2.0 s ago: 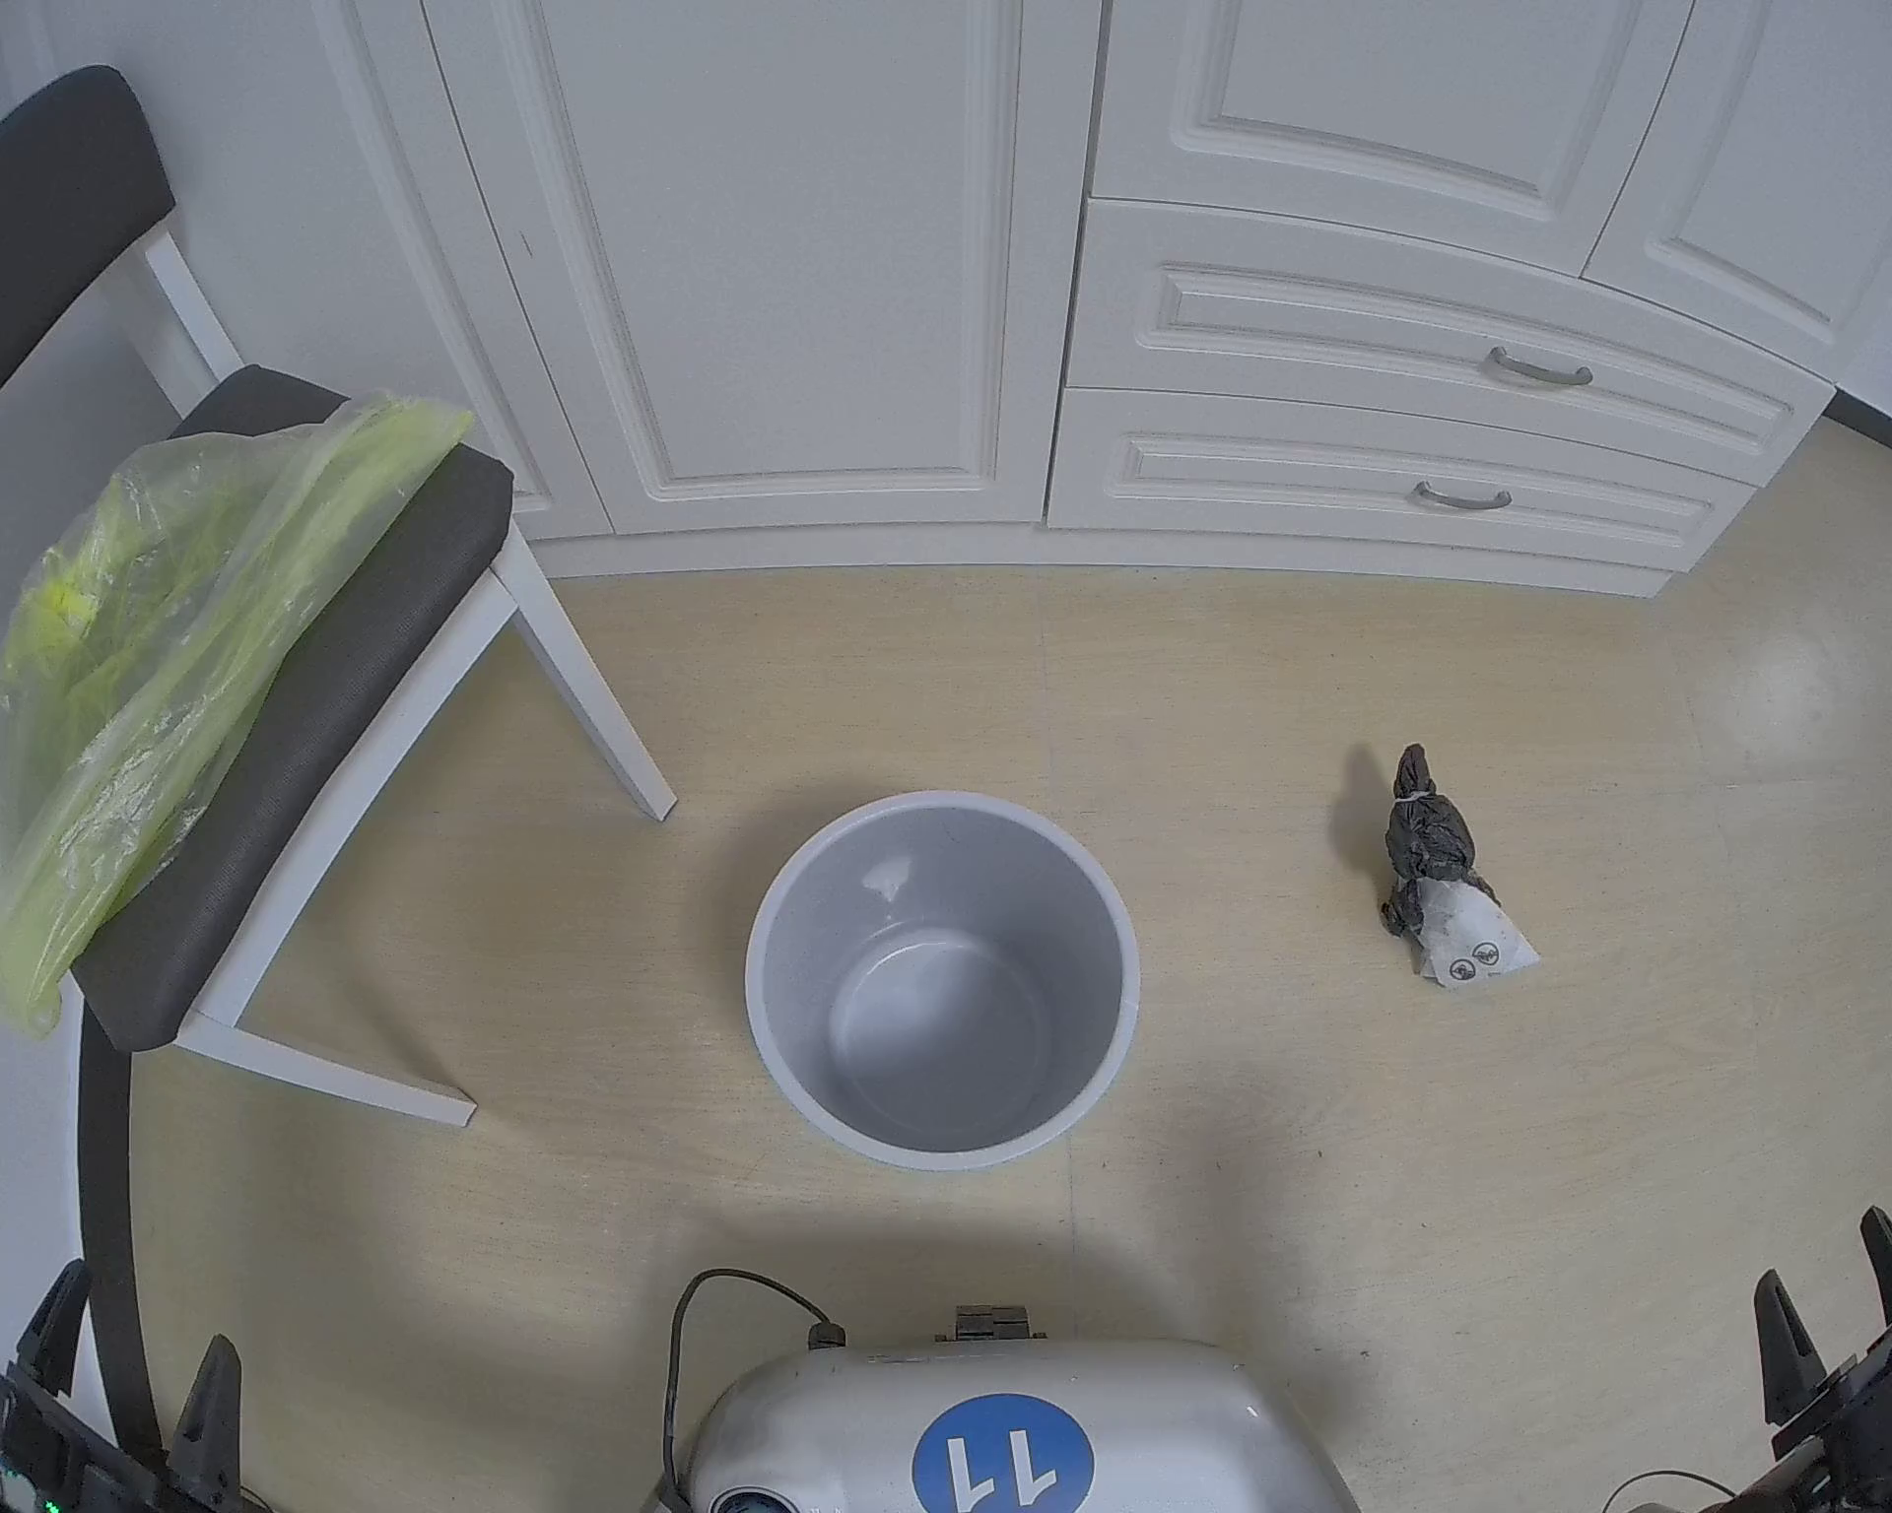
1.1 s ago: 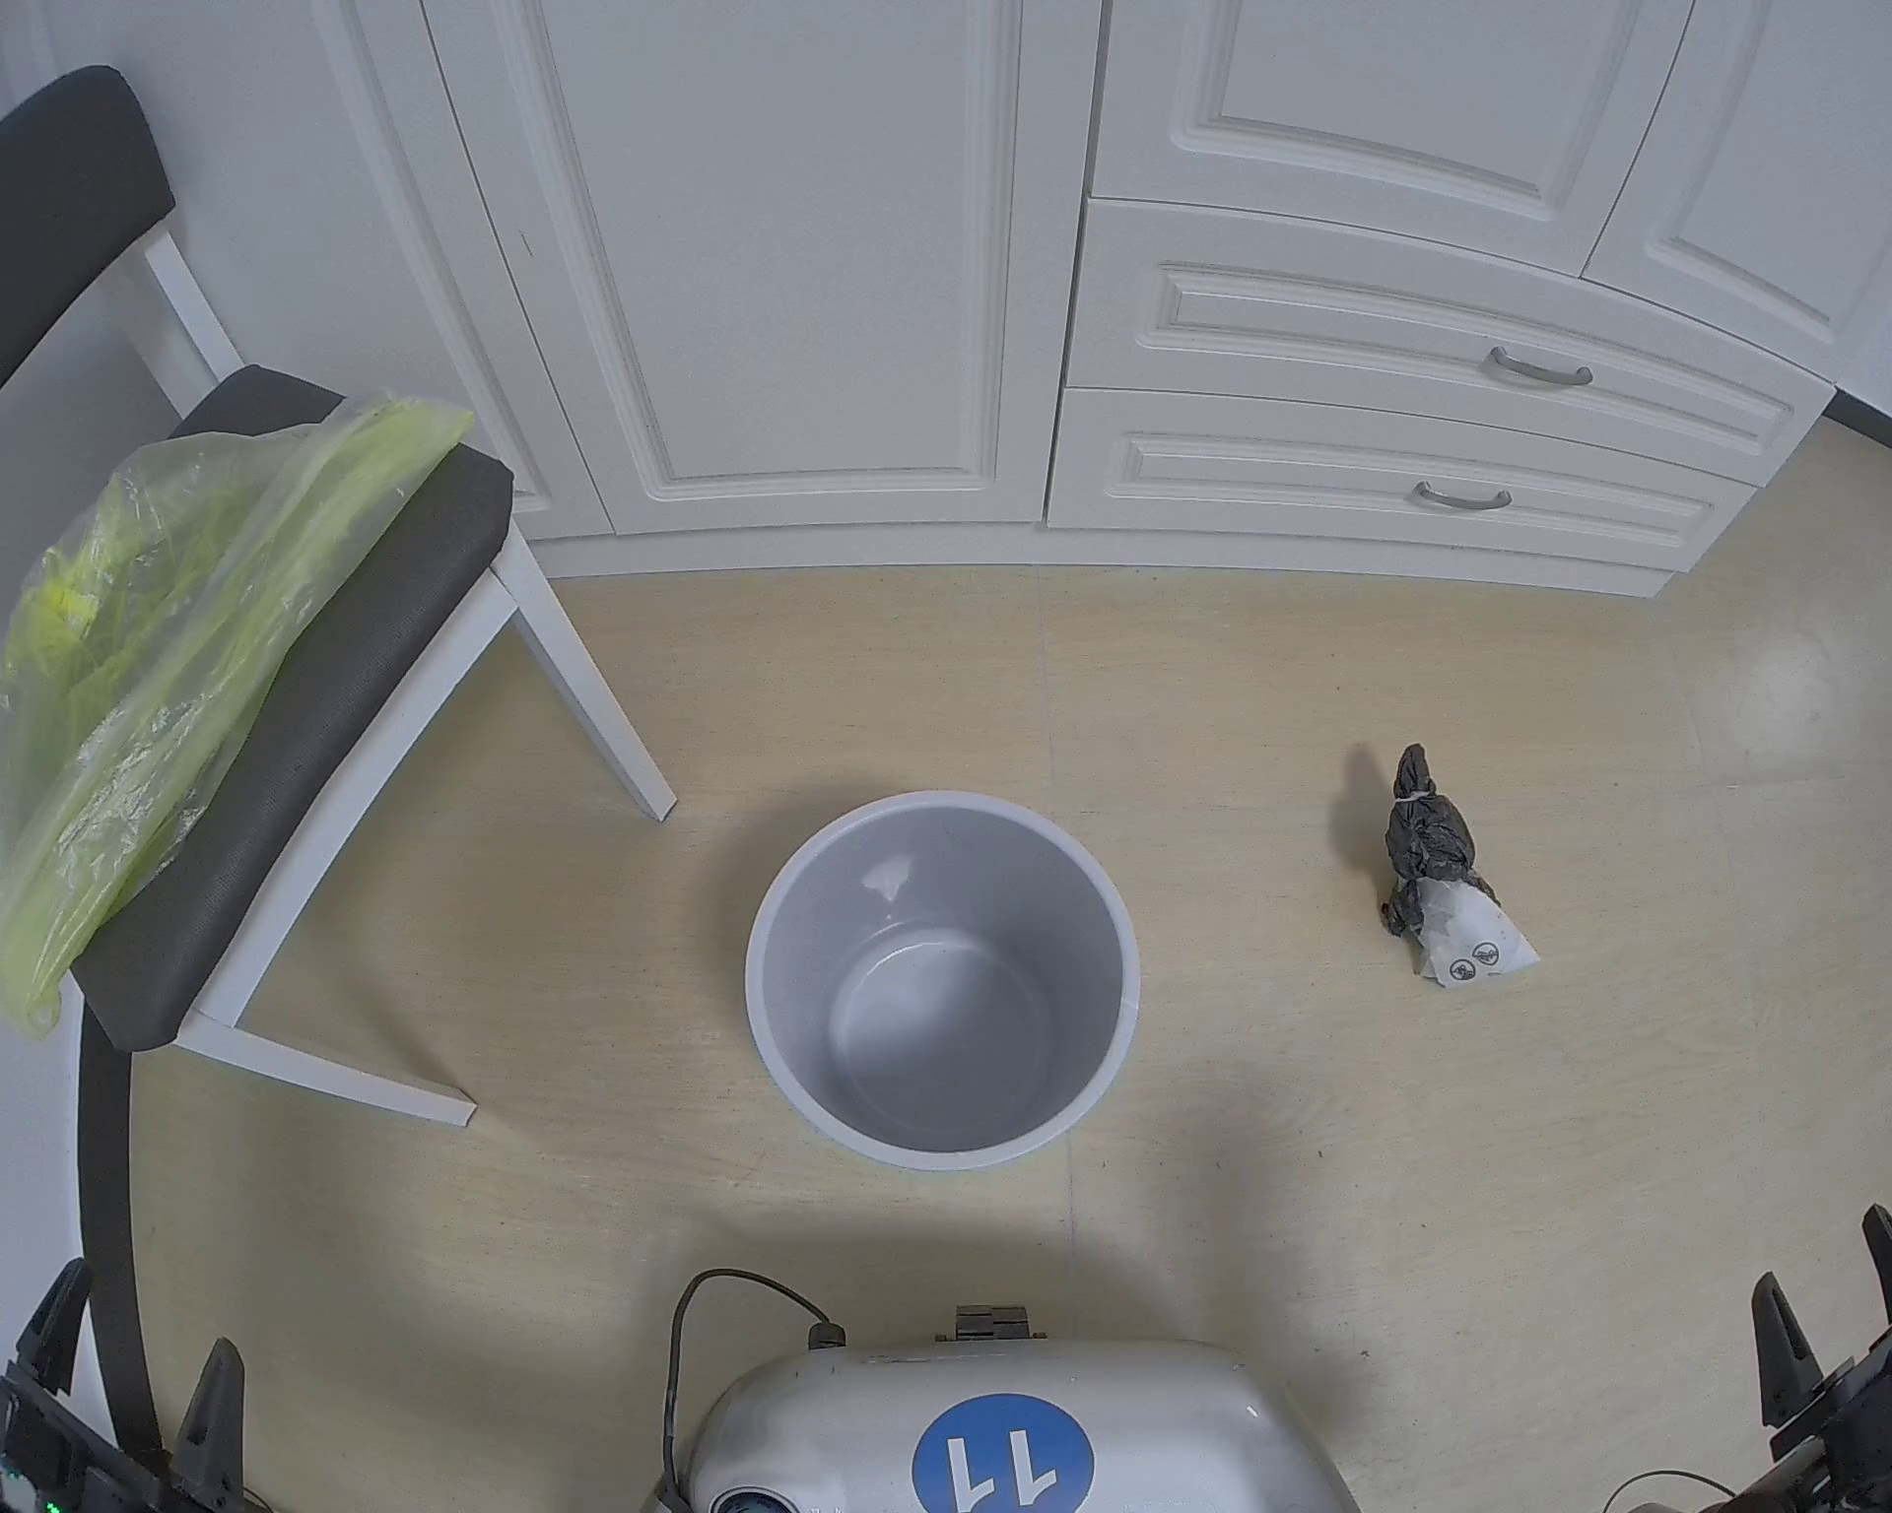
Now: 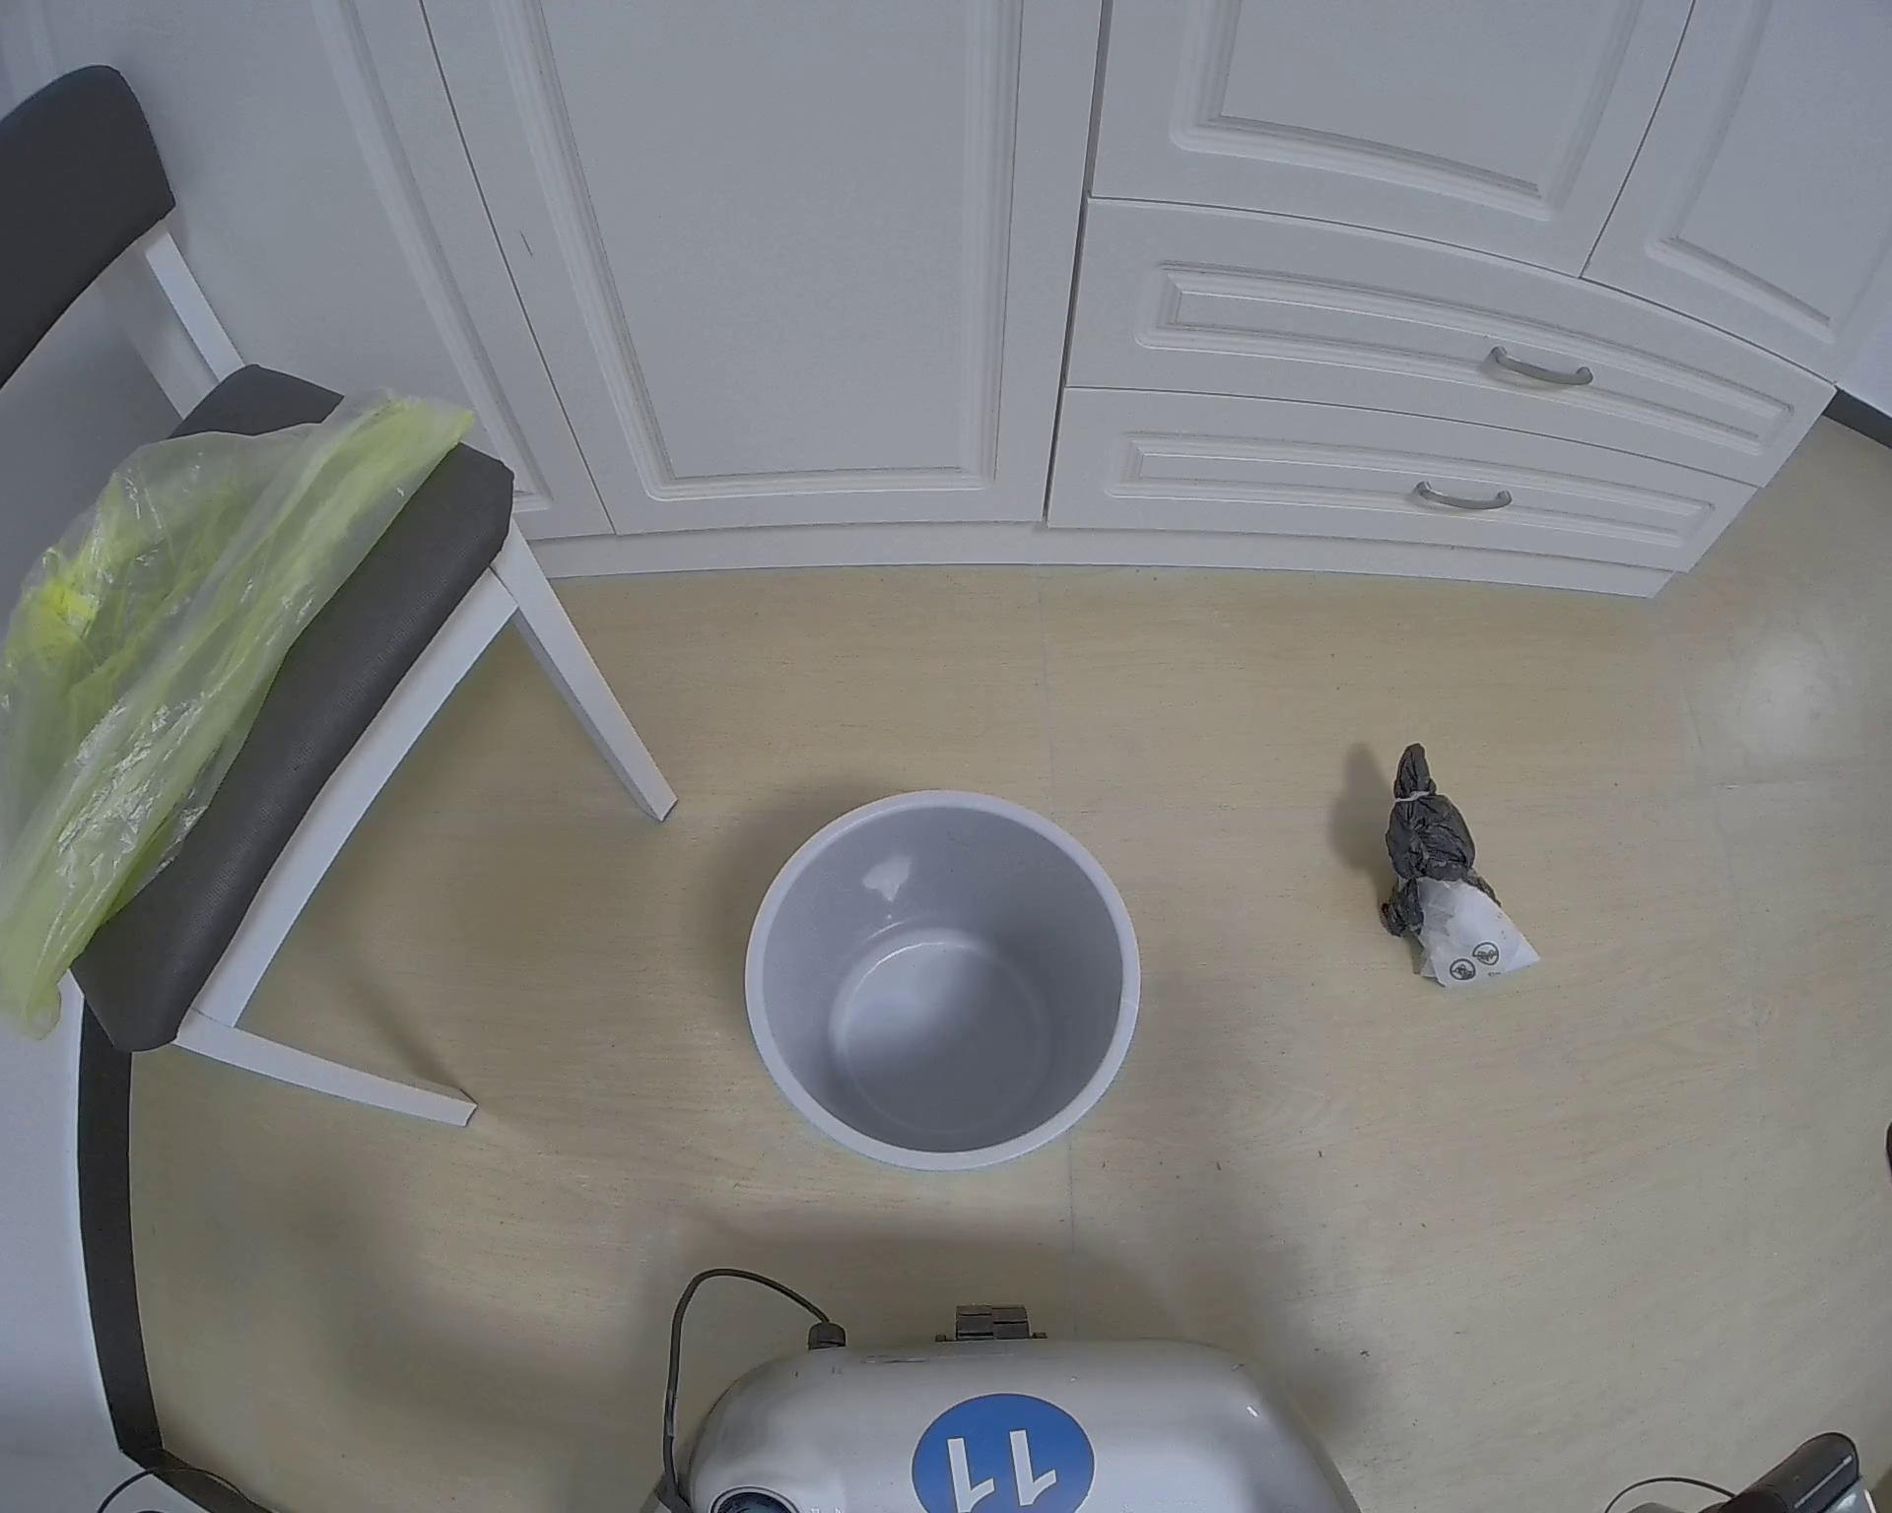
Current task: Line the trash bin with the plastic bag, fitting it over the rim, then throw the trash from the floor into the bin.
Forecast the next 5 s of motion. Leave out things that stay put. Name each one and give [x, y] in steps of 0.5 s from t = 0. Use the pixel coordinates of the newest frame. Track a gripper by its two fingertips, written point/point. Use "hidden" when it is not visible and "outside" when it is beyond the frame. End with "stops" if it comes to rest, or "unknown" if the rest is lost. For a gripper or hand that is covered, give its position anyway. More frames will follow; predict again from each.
yellow plastic bag: [183, 644] [183, 644] [183, 644] [183, 644] [183, 644] [189, 638] [207, 619] [269, 588] [447, 554] [553, 549] [571, 493]
robot's left gripper: outside outside/[77, 967] [49, 769]/[167, 924] [44, 738]/[153, 883] [11, 709]/[109, 850] [23, 698]/[113, 824] [73, 745]/[78, 752] [129, 710]/[137, 714] [235, 570]/[244, 569] [288, 416]/[297, 412] [336, 186]/[345, 177]
robot's right gripper: outside [1785, 858]/[1869, 826] [1722, 821]/[1814, 797] [1710, 807]/[1804, 786] [1702, 797]/[1797, 780] [1698, 801]/[1791, 781] [1704, 794]/[1791, 771] [1780, 729]/[1861, 711] [1846, 711]/outside [1587, 619]/[1699, 629] [1052, 977]/[1250, 925]

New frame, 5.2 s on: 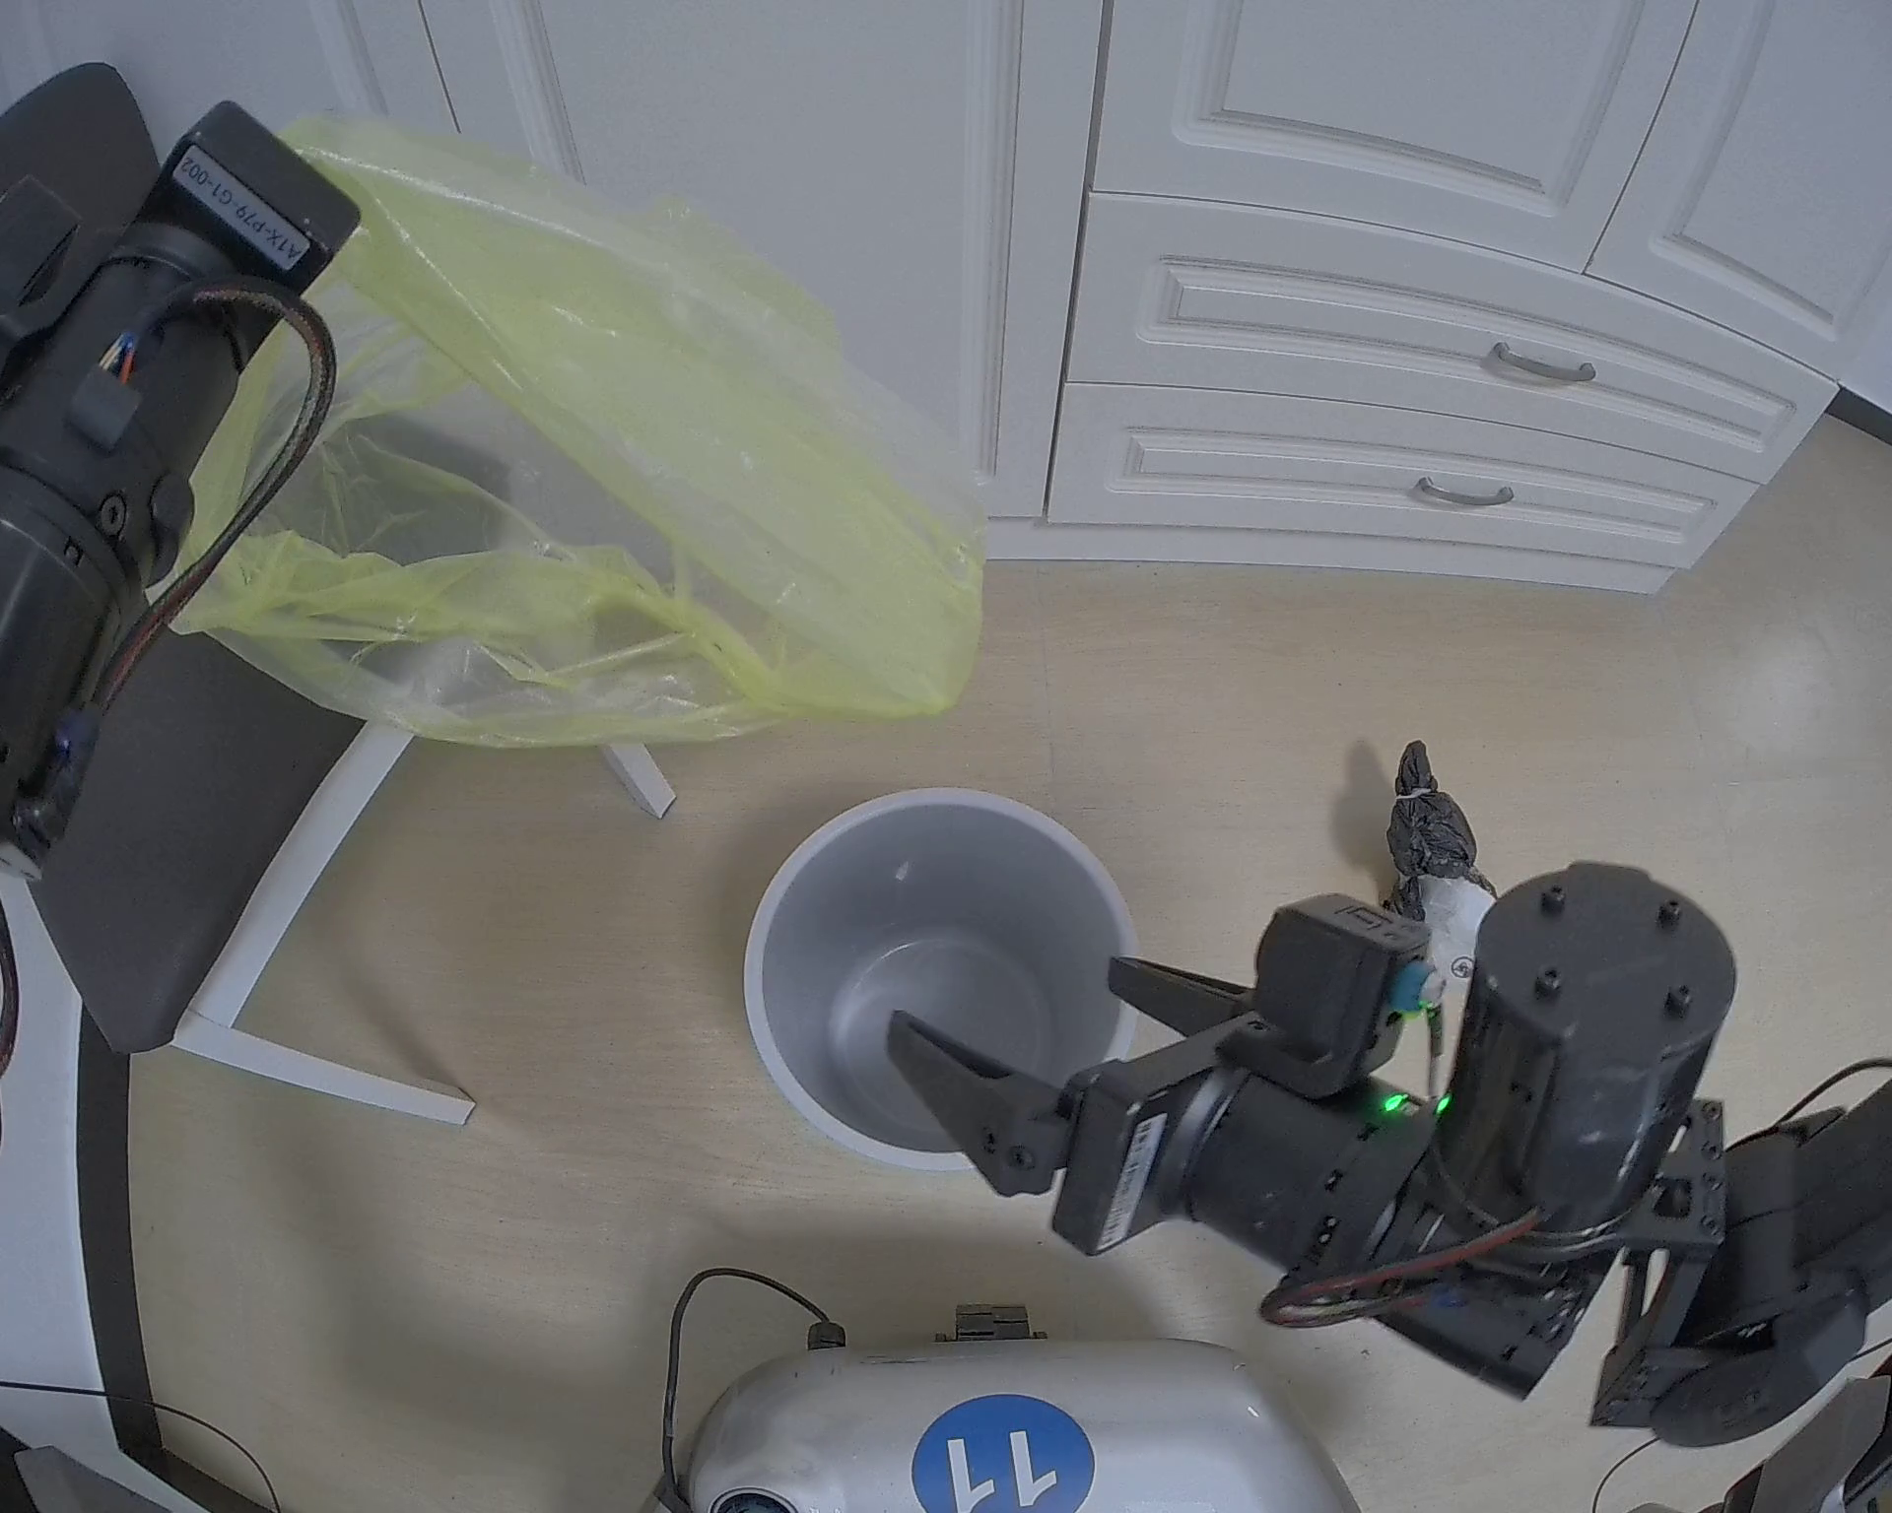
yellow plastic bag: [580, 467] [565, 426] [556, 413] [582, 411] [616, 389] [604, 402] [592, 415] [596, 428] [622, 443] [783, 458] [954, 577]
robot's left gripper: [323, 137]/[332, 126] [282, 86]/[291, 74] [264, 56]/[273, 43] [301, 68]/[310, 54] [333, 85]/[343, 72] [330, 72]/[339, 58] [312, 62]/[321, 48] [318, 54]/[327, 40] [343, 61]/[352, 46] [443, 190]/[454, 178] [583, 541]/[596, 539]
robot's right gripper: [905, 1039]/[1115, 982] [743, 1035]/[954, 1000] [757, 846]/[980, 856] [878, 628]/[1096, 684] [931, 544]/[1150, 618] [924, 606]/[1141, 659] [945, 639]/[1151, 684] [848, 738]/[1049, 774] [897, 728]/[999, 749] [1217, 468]/[1228, 473] [1413, 584]/[1422, 586]

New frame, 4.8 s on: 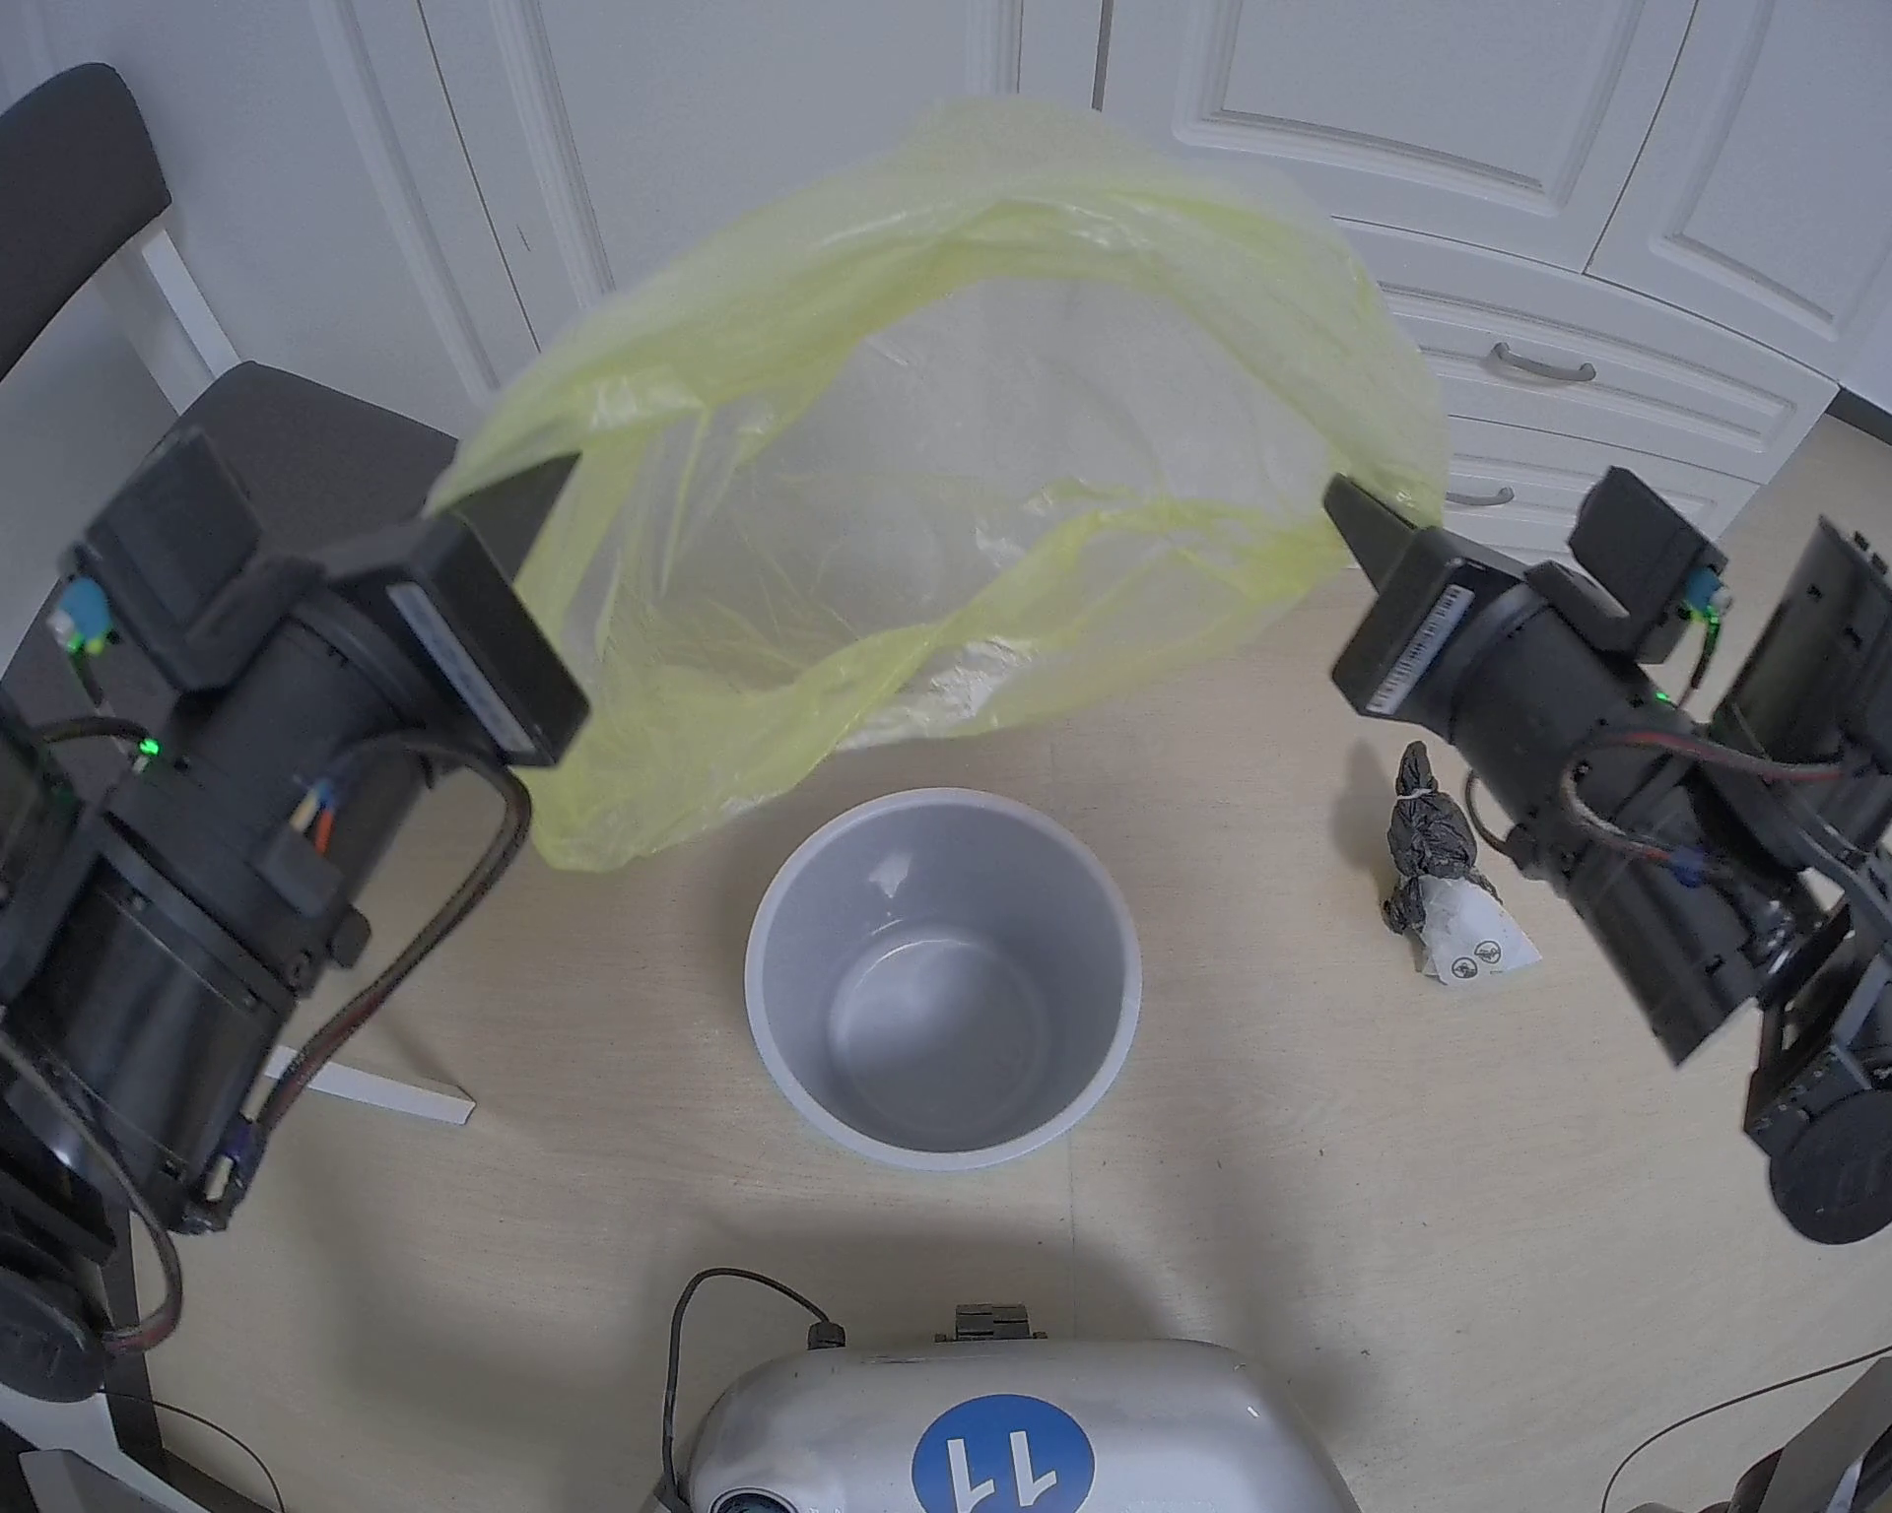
yellow plastic bag: [934, 467] [983, 743] [881, 765] [741, 723] [729, 594] [743, 452] [713, 407] [674, 429] [684, 424] [709, 420] [741, 430]
robot's left gripper: [554, 443]/[567, 440] [566, 591]/[577, 590] [518, 578]/[528, 577] [582, 471]/[593, 467] [688, 198]/[698, 186] [458, 7]/outside outside outside outside outside outside
robot's right gripper: [1336, 499]/[1345, 503] [1528, 780]/[1536, 776] [1605, 876]/[1612, 869] [1523, 958]/[1531, 950] [1218, 924]/[1245, 907] [950, 1125]/[1154, 1016] [883, 895]/[1107, 873] [958, 716]/[1146, 757] [926, 706]/[1088, 774] [914, 696]/[1067, 768] [960, 654]/[1094, 722]

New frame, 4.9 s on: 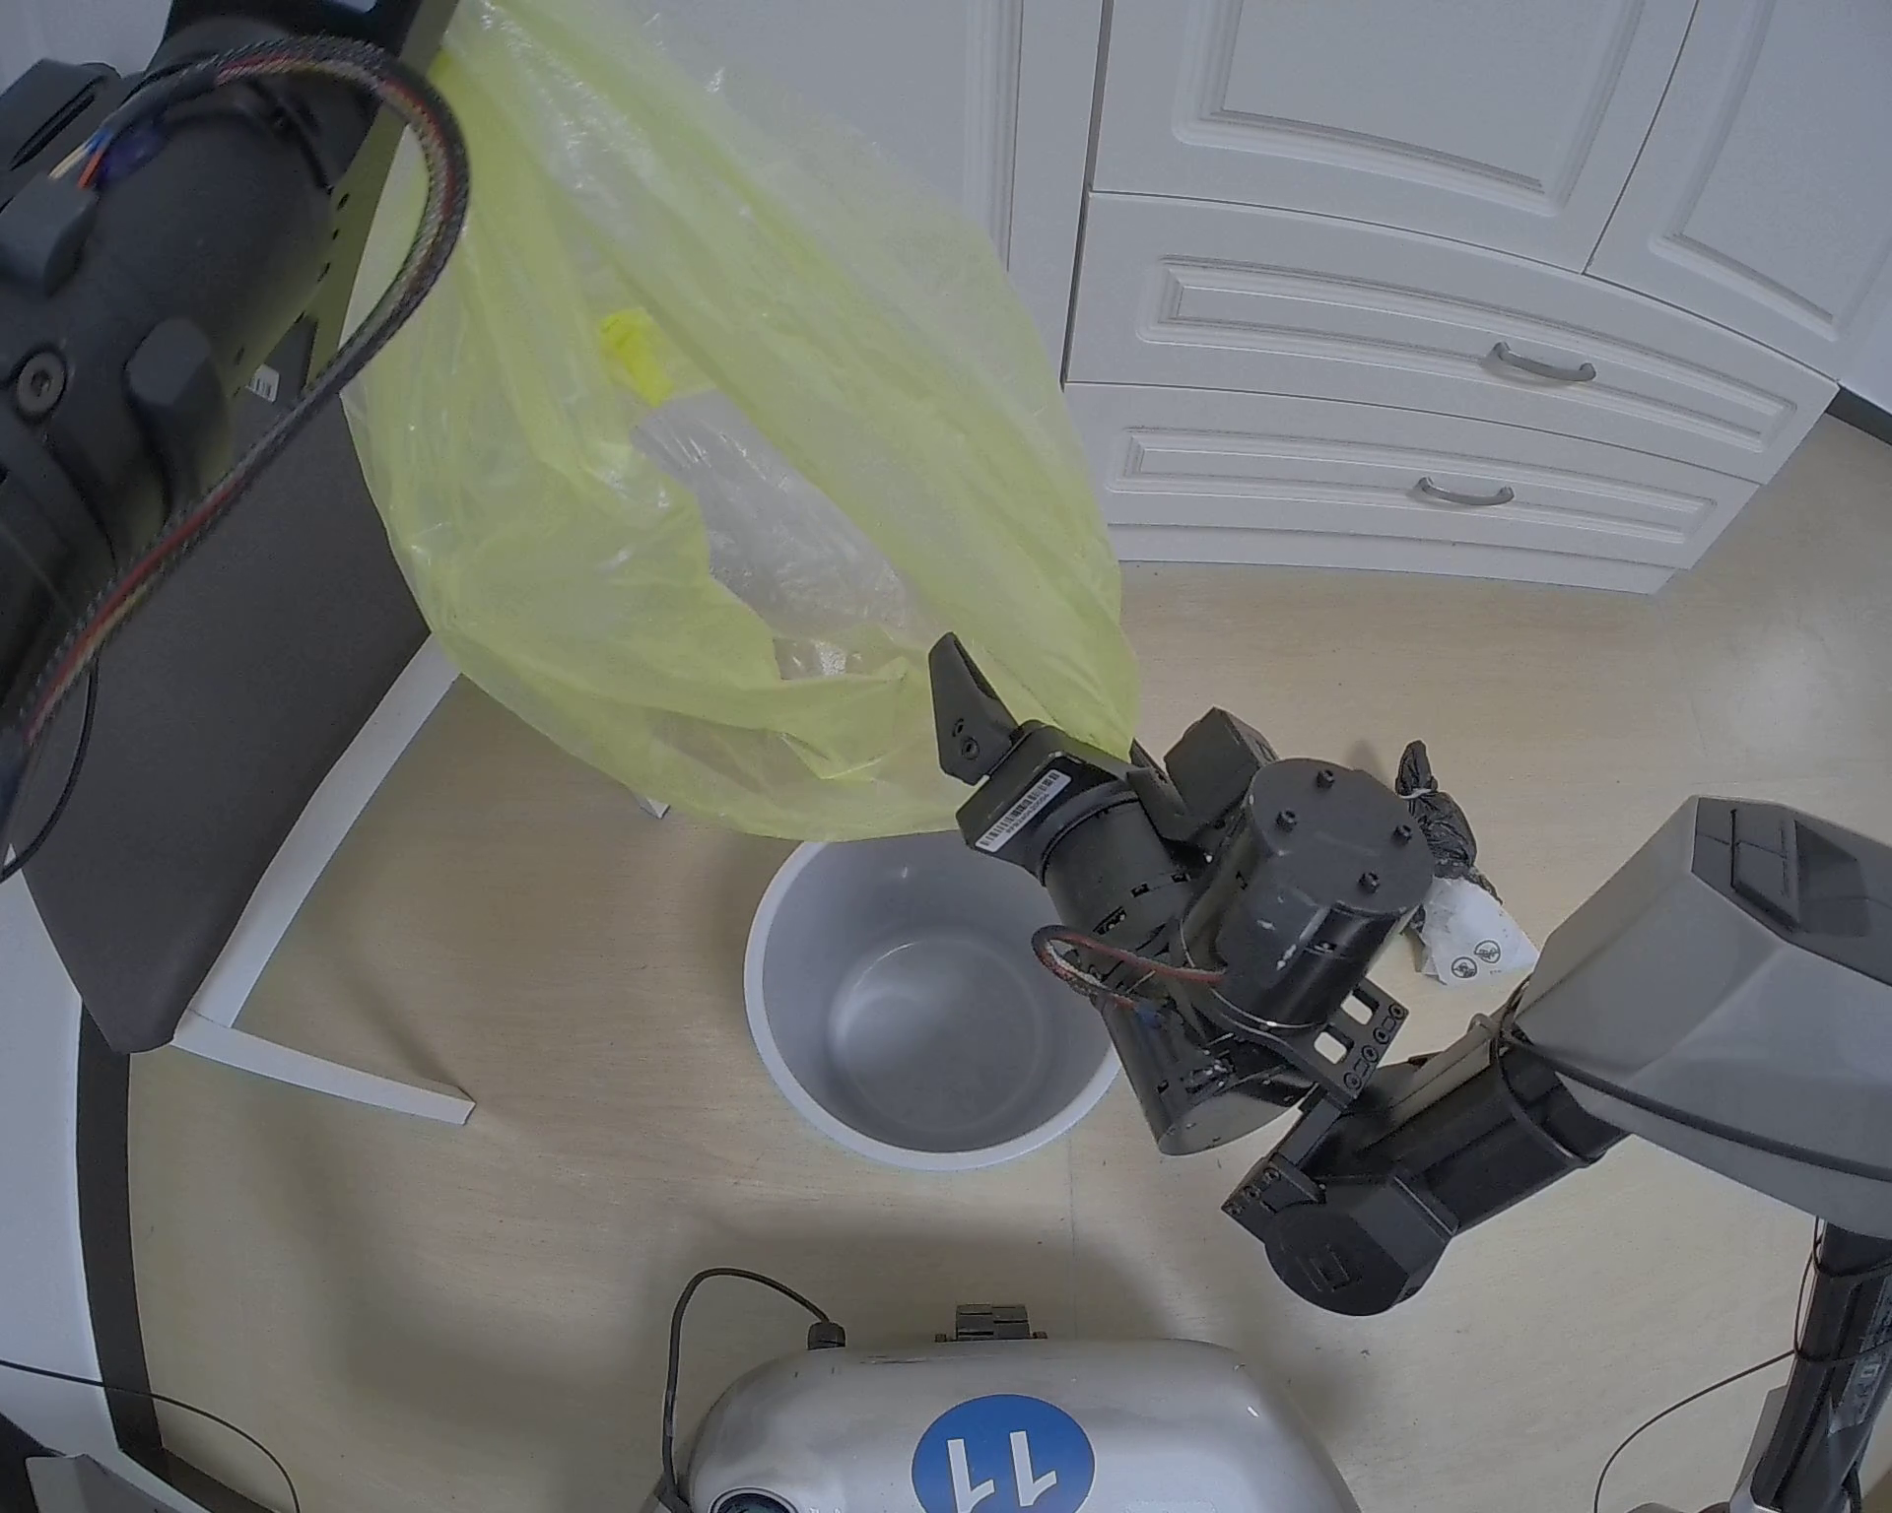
yellow plastic bag: [733, 428] [775, 437] [876, 564] [928, 774] [933, 806] [948, 831] [970, 851] [978, 891] [987, 931] [987, 954] [953, 910]
robot's left gripper: outside [539, 24]/[549, 8] [609, 384]/[622, 378] [603, 619]/[614, 617] [564, 608]/[574, 606] [563, 598]/[573, 595] [617, 618]/[626, 621] [592, 709]/[600, 712] [581, 718]/[589, 721] [659, 774]/[667, 776] [645, 736]/[652, 735]
robot's right gripper: [946, 654]/[1098, 730] [1054, 665]/[1062, 669] [1166, 631]/[1174, 634] [1194, 859]/[1203, 857] [1244, 898]/[1252, 895] [1274, 891]/[1283, 887] [1303, 946]/[1310, 939] [1380, 970]/[1385, 962] [1376, 999]/[1381, 991] [1311, 1035]/[1316, 1027] [1233, 935]/[1240, 931]

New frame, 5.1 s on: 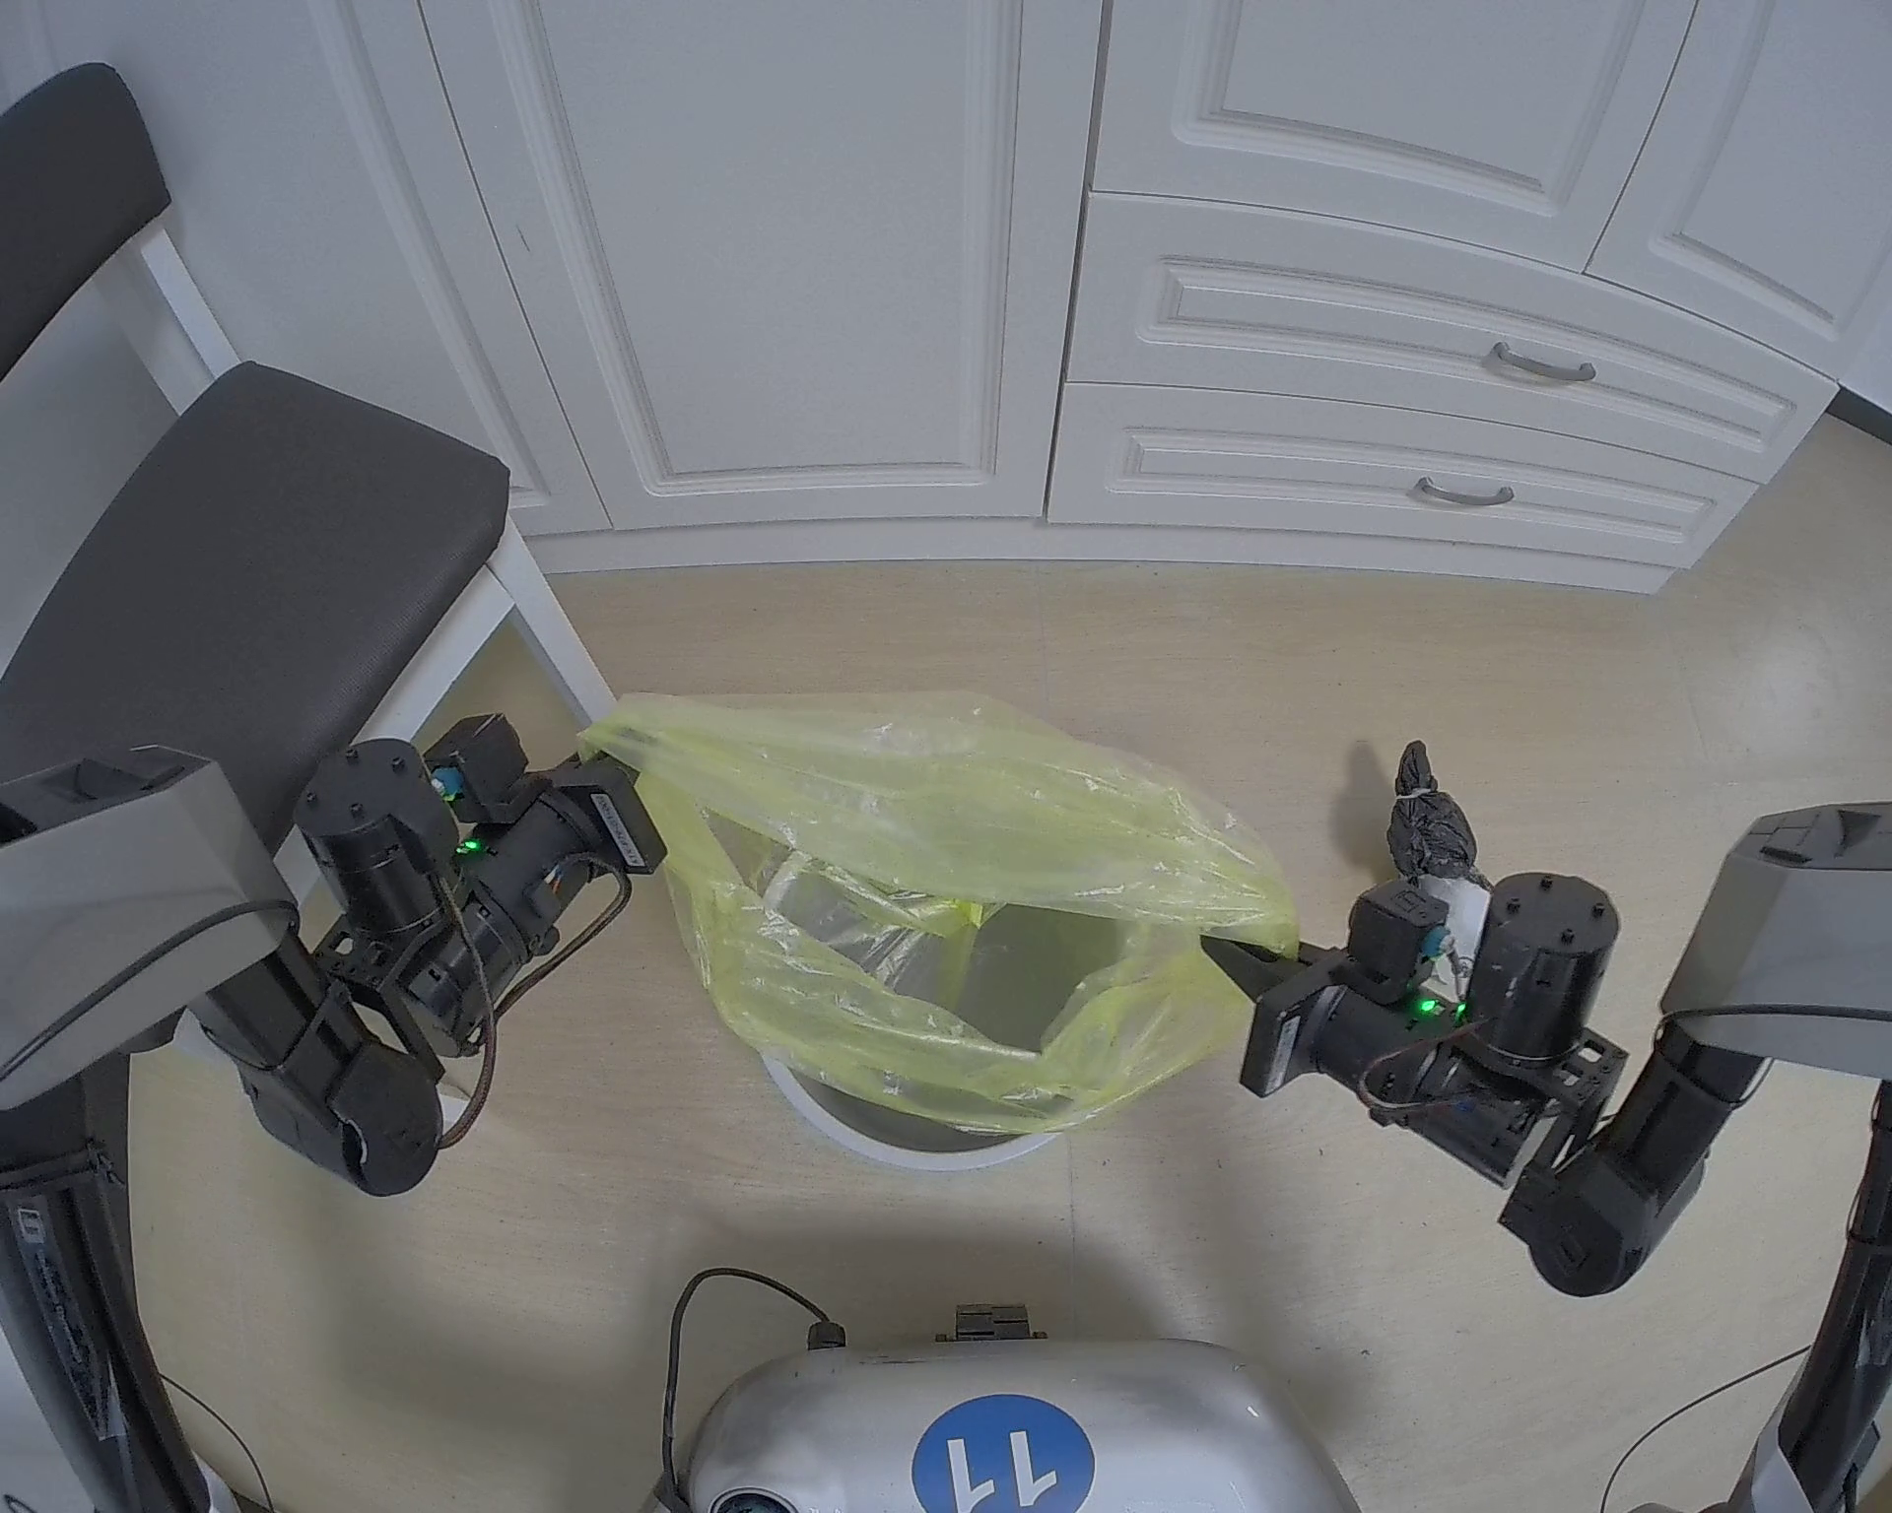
yellow plastic bag: [946, 901] [952, 955] [958, 978] [952, 976] [928, 964] [940, 979] [953, 1038] [944, 1064] [938, 1033] [927, 1025] [915, 1017]
robot's left gripper: [643, 727]/[650, 726] [698, 811]/[705, 811] [663, 866]/[671, 865] [673, 859]/[680, 857] [638, 806]/[644, 803] [644, 783]/[651, 780] [645, 937]/[652, 937] [659, 916]/[666, 914] [658, 850]/[666, 848] [667, 842]/[675, 840] [646, 842]/[667, 837]
robot's right gripper: [1208, 942]/[1214, 939] [1163, 977]/[1170, 974] [1212, 1008]/[1219, 1005] [1205, 1023]/[1212, 1020] [1191, 1000]/[1198, 999] [1236, 1034]/[1243, 1032] [1269, 1112]/[1276, 1108] [1227, 1112]/[1234, 1108] [1201, 1217]/[1303, 1110] [1224, 1217]/[1310, 1079] [1043, 1152]/[1161, 993]

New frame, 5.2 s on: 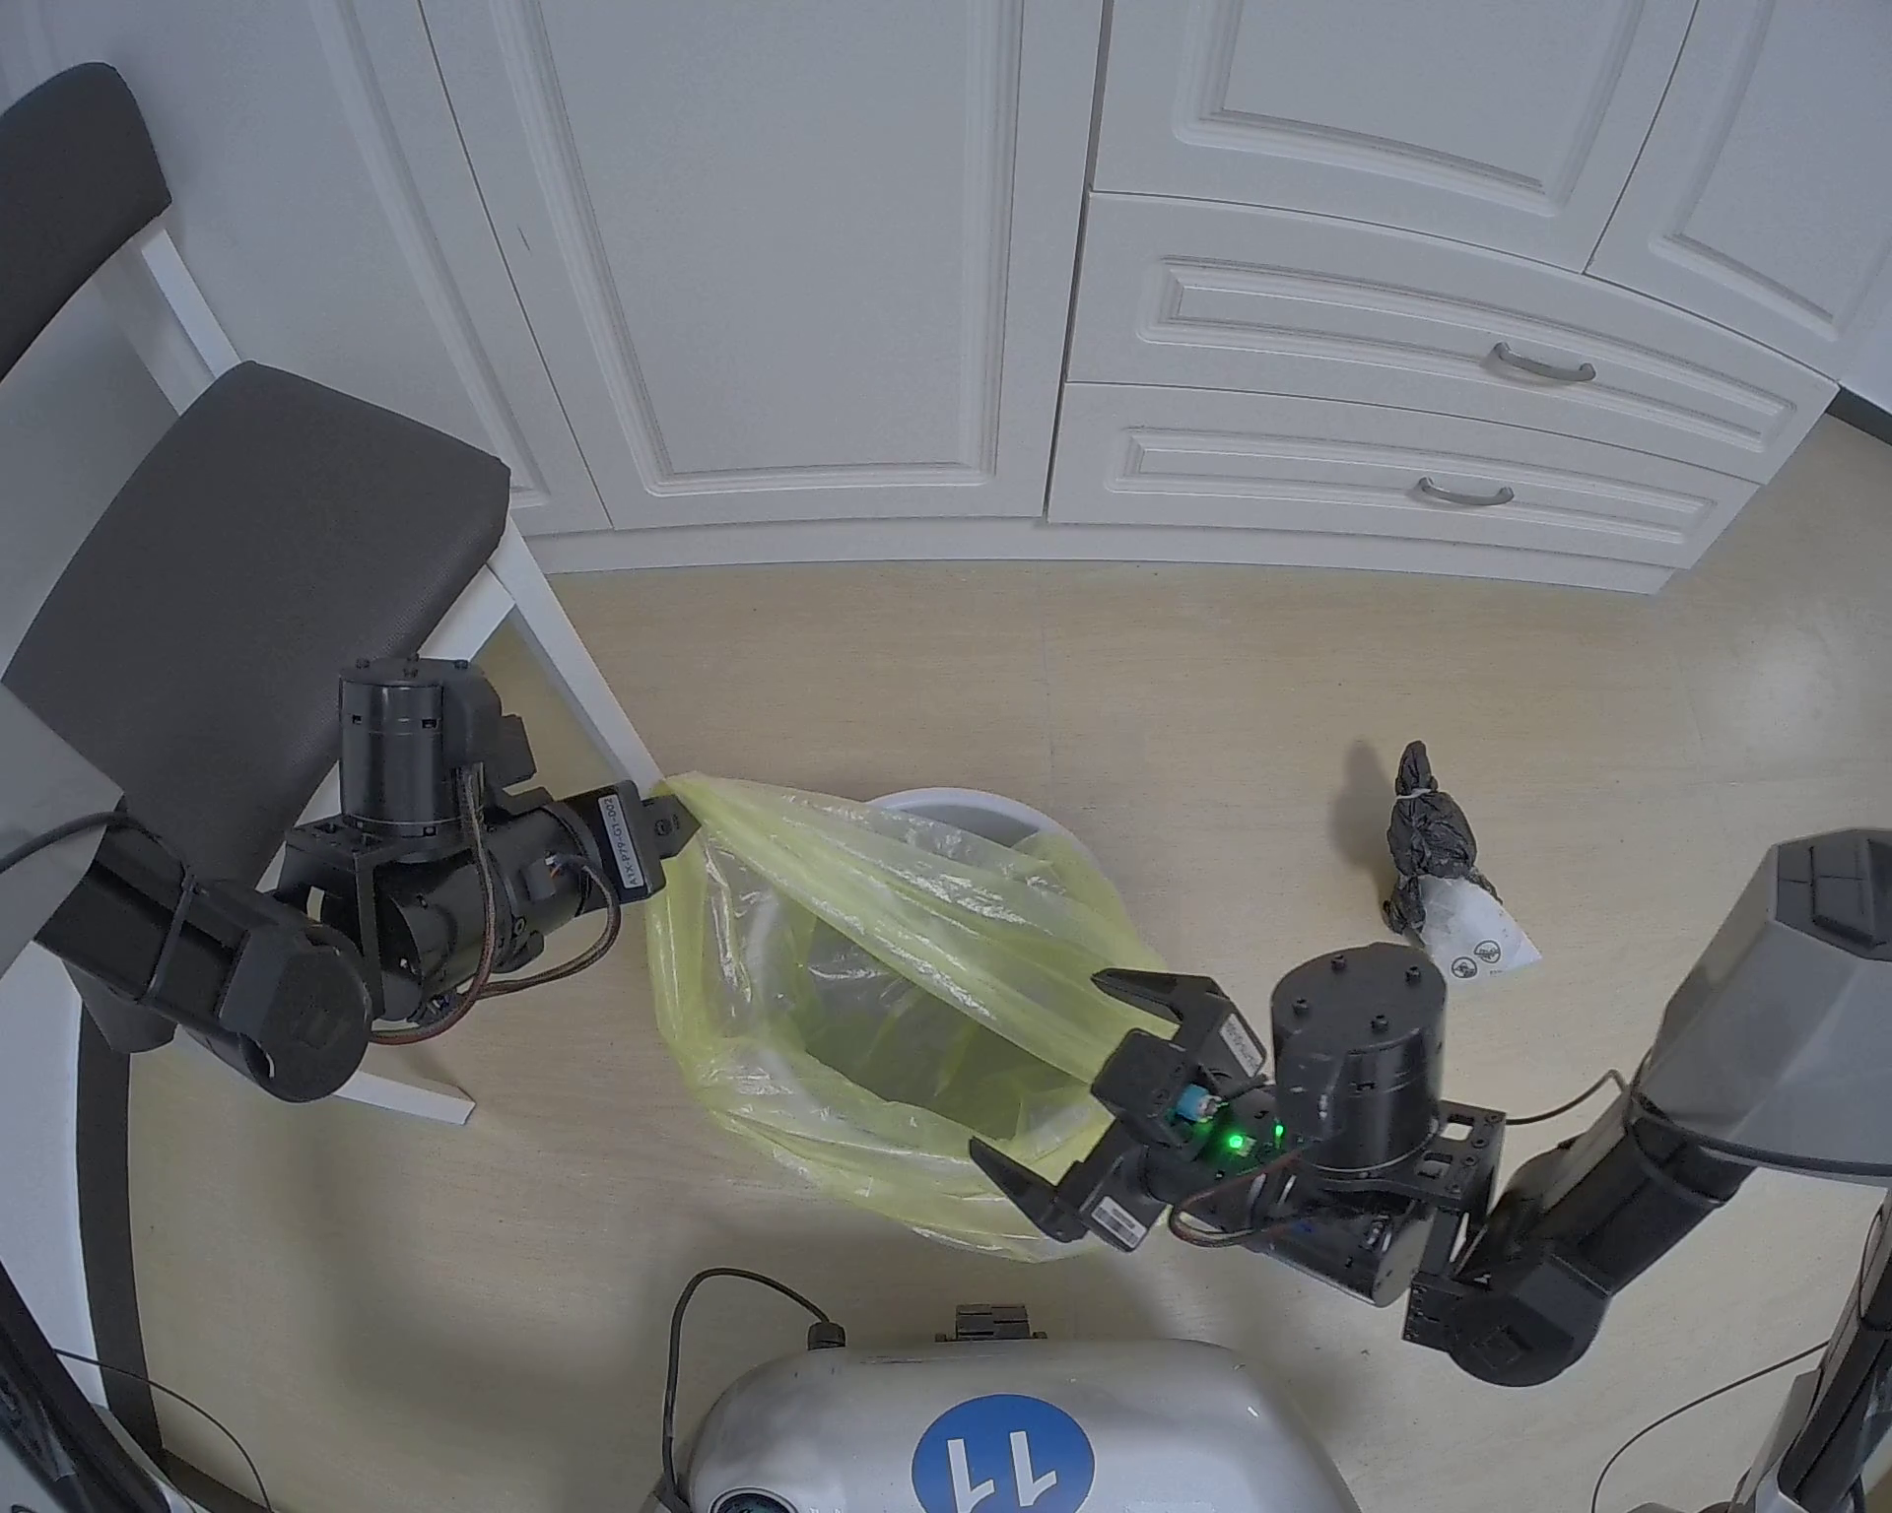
yellow plastic bag: [911, 1014] [925, 999] [930, 969] [937, 937] [950, 930] [946, 931] [946, 931] [947, 923] [953, 910] [948, 921] [934, 937]
robot's left gripper: [584, 836]/[701, 805] [504, 857]/[646, 824] [426, 858]/[569, 826] [422, 871]/[571, 844] [415, 875]/[562, 844] [484, 853]/[644, 847] [618, 828]/[779, 812] [621, 816]/[764, 782] [624, 805]/[742, 742] [638, 874]/[751, 816] [568, 867]/[689, 817]
robot's right gripper: [984, 1150]/[1099, 993] [1011, 960]/[1017, 952] [1006, 801]/[1011, 794] [1021, 722]/[1037, 711] [947, 766]/[1081, 691] [1110, 688]/[1253, 641] [1125, 857]/[1277, 809] [1129, 879]/[1267, 842] [1166, 841]/[1294, 822] [1171, 892]/[1292, 872] [1178, 941]/[1301, 899]

